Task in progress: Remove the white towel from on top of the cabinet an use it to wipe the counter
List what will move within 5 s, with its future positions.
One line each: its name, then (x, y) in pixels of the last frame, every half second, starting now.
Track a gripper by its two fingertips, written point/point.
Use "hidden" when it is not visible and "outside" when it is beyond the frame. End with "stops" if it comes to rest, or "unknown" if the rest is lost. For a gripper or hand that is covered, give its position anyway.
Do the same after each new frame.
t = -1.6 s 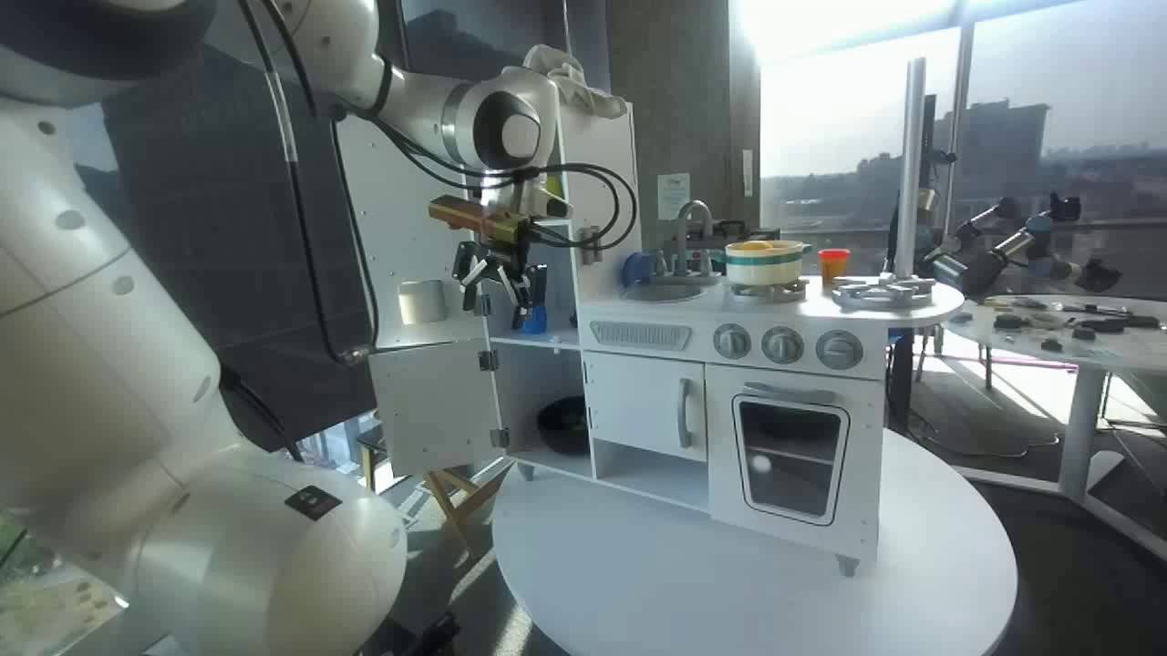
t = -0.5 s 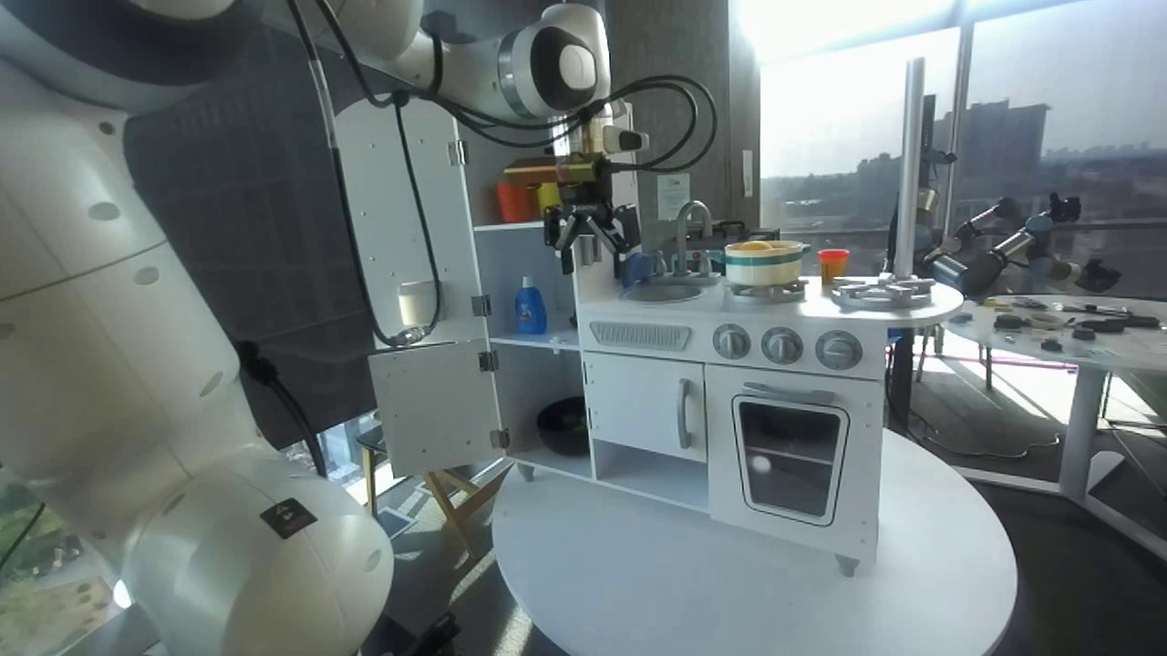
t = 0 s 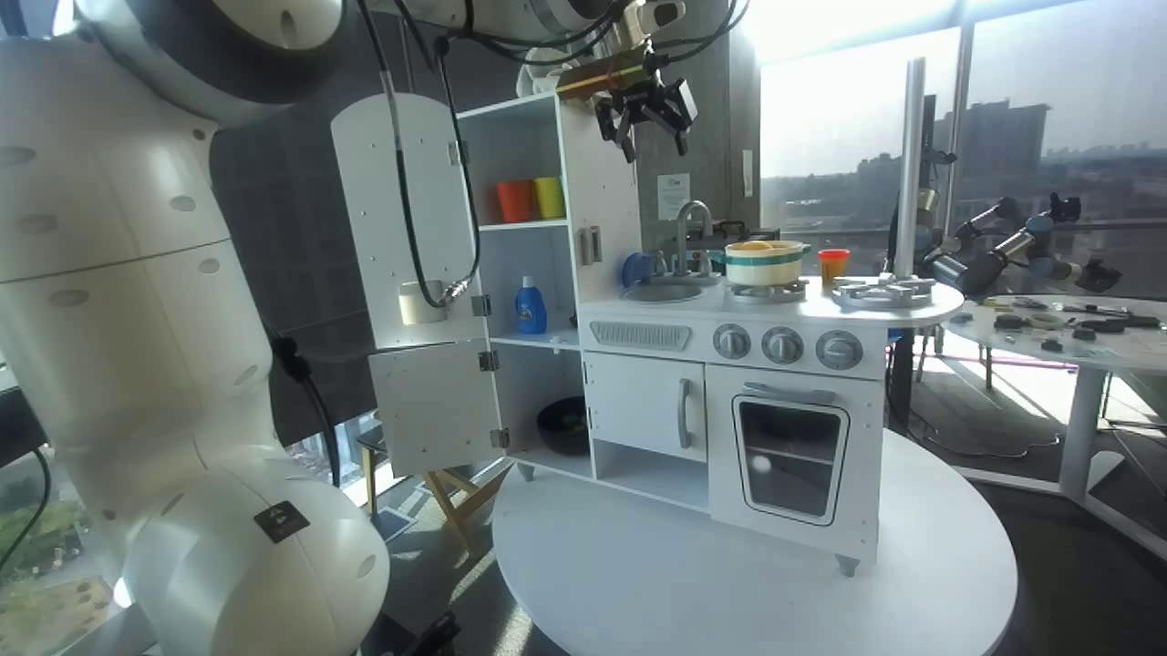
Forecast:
white towel: (563, 82) (563, 82) (563, 82) (563, 82) (562, 83) (560, 87) (565, 92) (569, 93) (593, 78) (654, 41) (664, 100)
gripper: (685, 153)/(636, 161) (720, 88)/(673, 98) (688, 27)/(642, 36) (630, 35)/(585, 36) (589, 67)/(546, 66) (566, 75)/(524, 75) (564, 93)/(526, 95) (553, 97)/(540, 98) (572, 75)/(565, 75) (656, 0)/(648, 2) (675, 66)/(668, 68)

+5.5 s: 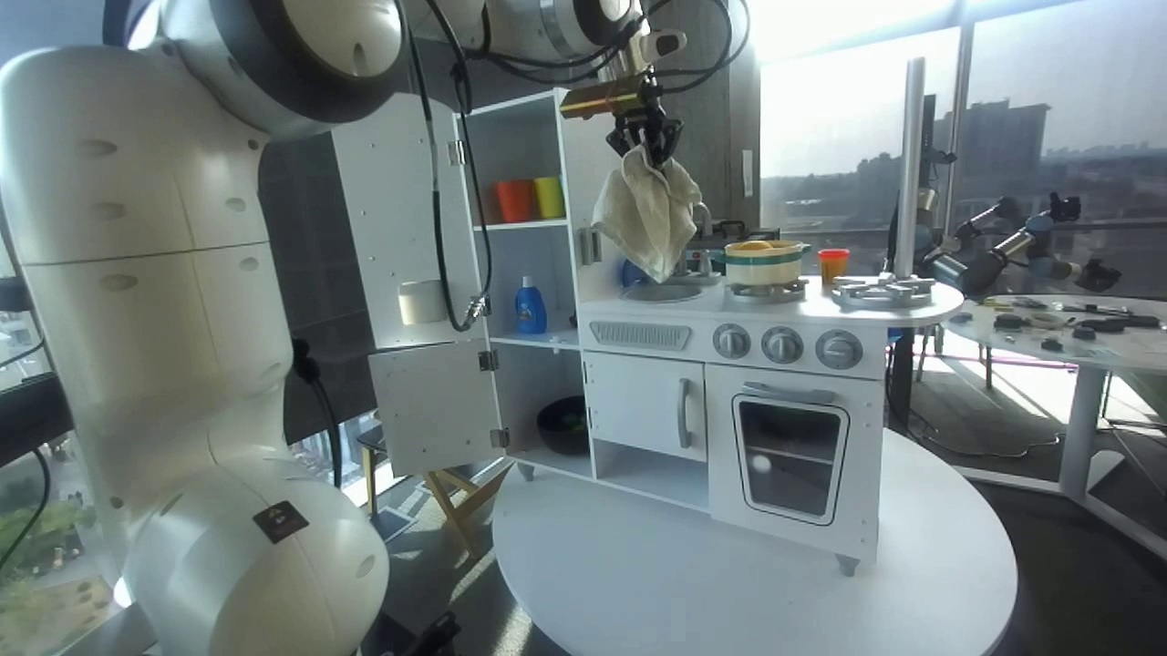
white towel: (649, 213) (663, 256) (668, 276) (664, 289) stops
gripper: (663, 183)/(656, 183) (685, 232)/(679, 232) (684, 267)/(677, 266) (668, 295)/(662, 294) (646, 310)/(639, 309) (656, 318)/(649, 317) (661, 318)/(654, 317) (654, 321)/(647, 320) (679, 321)/(673, 322) (651, 322)/(645, 320) (659, 323)/(652, 321)

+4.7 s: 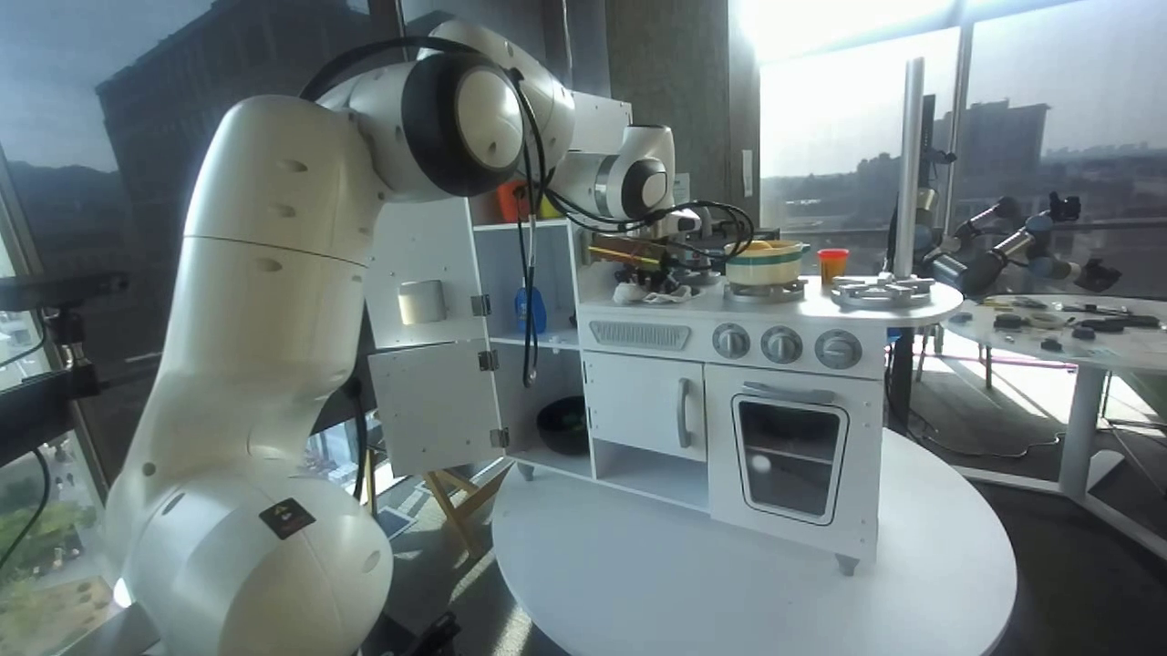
white towel: (658, 292) (662, 289) (666, 287) (678, 276) (702, 239) (718, 155) (704, 79) (659, 49) (597, 44) (578, 60) (576, 74)
gripper: (651, 322)/(645, 321) (666, 323)/(660, 321) (676, 317)/(670, 317) (694, 286)/(687, 286) (731, 212)/(725, 213) (747, 109)/(741, 110) (715, 30)/(710, 32) outside outside (575, 22)/(567, 23) (583, 39)/(552, 40)

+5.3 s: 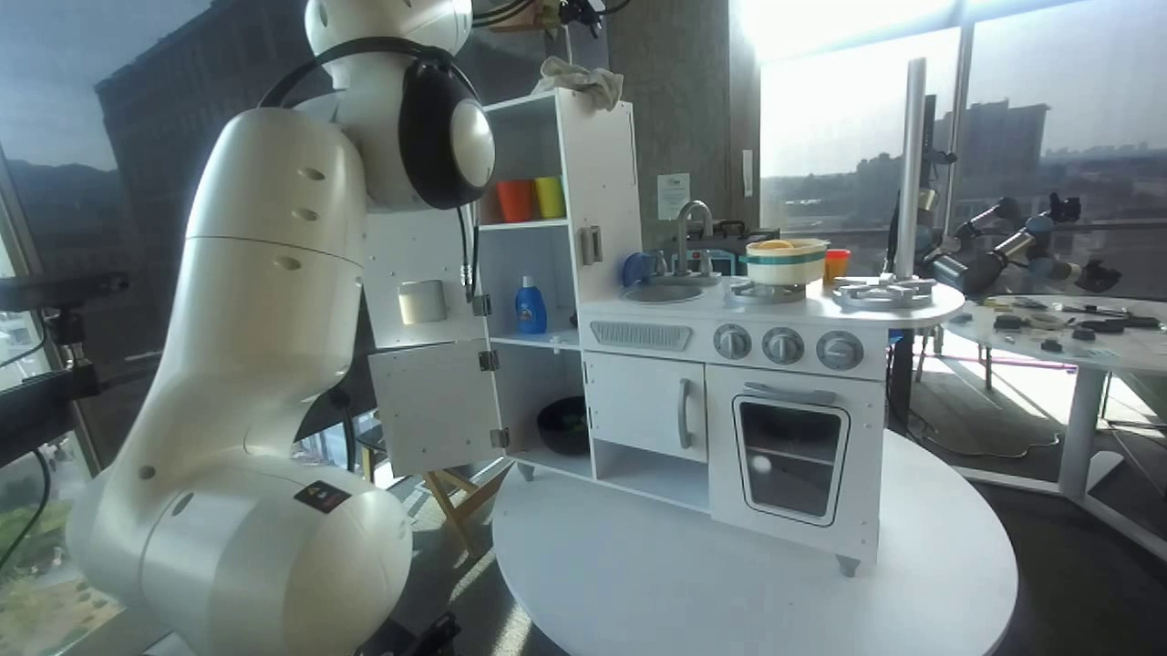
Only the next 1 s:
gripper: (599, 32)/(559, 35) (622, 7)/(581, 20) (650, 37)/(610, 52)

